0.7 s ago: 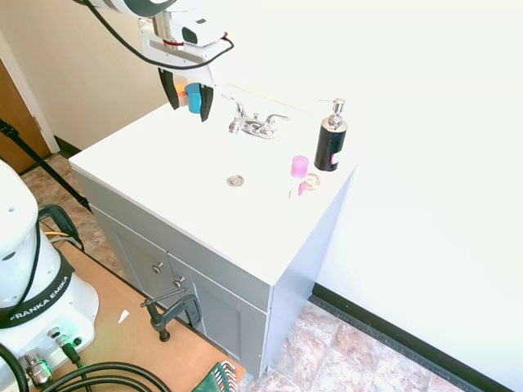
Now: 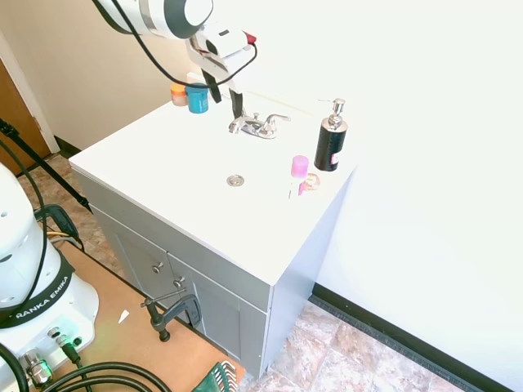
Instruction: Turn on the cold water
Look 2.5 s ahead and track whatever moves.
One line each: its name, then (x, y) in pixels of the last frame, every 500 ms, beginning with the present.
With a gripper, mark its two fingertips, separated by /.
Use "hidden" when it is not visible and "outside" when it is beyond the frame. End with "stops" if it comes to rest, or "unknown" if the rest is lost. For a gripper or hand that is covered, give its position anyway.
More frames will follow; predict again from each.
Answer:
robot gripper: (218, 102)/(239, 118) (266, 101)/(282, 115) (276, 108)/(292, 122) (284, 116)/(299, 129) (283, 125)/(300, 135) (271, 131)/(289, 141)

